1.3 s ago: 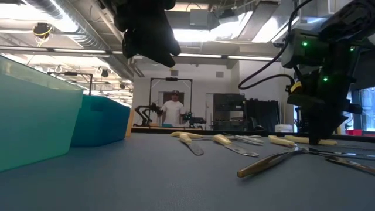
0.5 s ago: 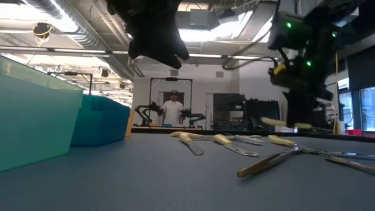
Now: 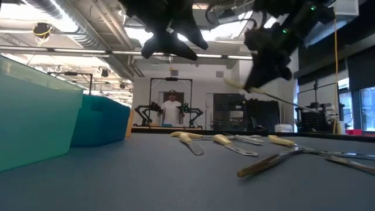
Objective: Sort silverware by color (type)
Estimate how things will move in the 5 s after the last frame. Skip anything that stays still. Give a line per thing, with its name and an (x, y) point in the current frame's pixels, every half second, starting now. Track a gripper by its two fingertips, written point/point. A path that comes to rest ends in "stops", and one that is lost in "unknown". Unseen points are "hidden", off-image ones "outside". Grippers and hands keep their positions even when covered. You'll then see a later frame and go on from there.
yellow-handled knife: (270, 96) (259, 88) (248, 80) (237, 72) (236, 71) (229, 67) (223, 69) (220, 70) (218, 68) (215, 65) (167, 73)
robot's left gripper: (198, 58)/(207, 48) (205, 55)/(214, 45) (207, 49)/(216, 39) (206, 51)/(214, 41) (204, 54)/(212, 45) (203, 54)/(211, 44) (205, 52)/(209, 48) (206, 51)/(208, 48) (208, 51)/(210, 48) (203, 49)/(205, 46) (154, 50)/(156, 48)
robot's right gripper: (245, 89)/(247, 90) (230, 75)/(231, 76) (225, 69)/(226, 71) (221, 63)/(222, 65) (221, 64)/(222, 65) (212, 57)/(213, 59) (210, 59)/(211, 61) (210, 60)/(211, 62) (209, 56)/(213, 64) (229, 53)/(233, 60) (235, 57)/(240, 64)

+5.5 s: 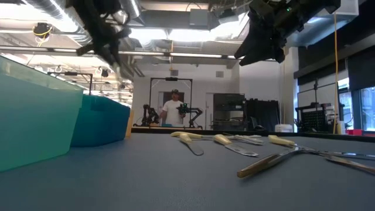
yellow-handled knife: (120, 80) (104, 95) hidden hidden hidden hidden hidden hidden hidden hidden hidden
robot's left gripper: (117, 68)/(120, 67) (106, 88)/(108, 87) (108, 110)/(111, 110) (103, 114)/(109, 114) (103, 113)/(110, 114) (104, 114)/(112, 115) (107, 113)/(115, 112) (114, 89)/(121, 88) (128, 64)/(134, 62) (136, 59)/(142, 56) (139, 57)/(144, 53)
robot's right gripper: (235, 58)/(240, 64) (235, 58)/(240, 64) (235, 58)/(240, 64) (235, 58)/(240, 64) (235, 58)/(240, 64) (235, 58)/(240, 64) (235, 58)/(240, 64) (235, 58)/(240, 64) (235, 57)/(240, 64) (236, 88)/(243, 93) (240, 112)/(247, 115)

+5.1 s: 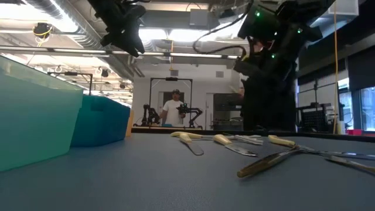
white-handled knife: (243, 138) (243, 138) (243, 138) (246, 139) (248, 139) (248, 139) (248, 140) (251, 140) (252, 140) (238, 121) (223, 102)
robot's left gripper: (139, 57)/(144, 53) (139, 57)/(144, 53) (139, 57)/(144, 53) (139, 57)/(144, 53) (139, 57)/(144, 53) (139, 57)/(144, 53) (139, 57)/(144, 53) (139, 57)/(144, 53) (139, 57)/(144, 53) (141, 55)/(145, 51) (144, 46)/(148, 41)
robot's right gripper: (242, 116)/(249, 118) (245, 131)/(252, 132) (241, 129)/(248, 131) (245, 142)/(252, 142) (245, 145)/(253, 145) (246, 146)/(253, 146) (247, 146)/(253, 146) (249, 146)/(250, 146) (250, 141)/(250, 141) (252, 135)/(253, 135) (238, 122)/(239, 122)

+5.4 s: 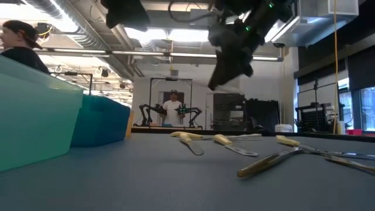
white-handled knife: (212, 87) (188, 76) (164, 65) (141, 55) (104, 78) (85, 67) (72, 58) (70, 73) (69, 76) hidden hidden
robot's left gripper: (147, 30)/(150, 23) (142, 5)/outside outside outside outside stops
robot's right gripper: (211, 88)/(212, 88) (195, 62)/(196, 62) (179, 43)/(179, 44) (141, 54)/(142, 54) (112, 83)/(113, 83) (91, 70)/(92, 71) (87, 68)/(88, 69) (84, 80)/(84, 80) (80, 82)/(82, 83) (80, 83)/(83, 85) (80, 85)/(86, 88)

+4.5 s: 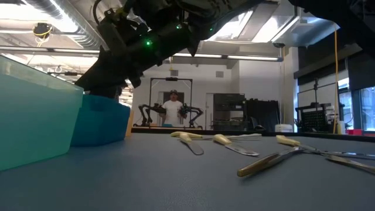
robot's left gripper: outside outside outside outside outside outside outside (194, 21)/(192, 12) (195, 39)/(194, 32) (207, 49)/(207, 43) (206, 80)/(205, 77)
robot's right gripper: (80, 83)/(83, 85) (80, 85)/(86, 88) (88, 81)/(93, 85) (126, 68)/(130, 72) (156, 47)/(157, 52) (188, 5)/(188, 11) outside (263, 16)/(262, 24) (261, 42)/(259, 48) stops

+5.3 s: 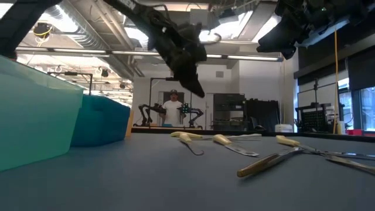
robot's left gripper: (203, 97)/(203, 95) (199, 114)/(199, 113) (195, 118)/(195, 118) (190, 130)/(189, 131) (192, 130)/(190, 131) (192, 130)/(190, 131) (187, 136)/(185, 137) (188, 138)/(185, 140) stops
robot's right gripper: (258, 43)/(257, 50) (258, 43)/(257, 50) (258, 45)/(256, 51) (254, 59)/(253, 65) (253, 64)/(252, 69) stops

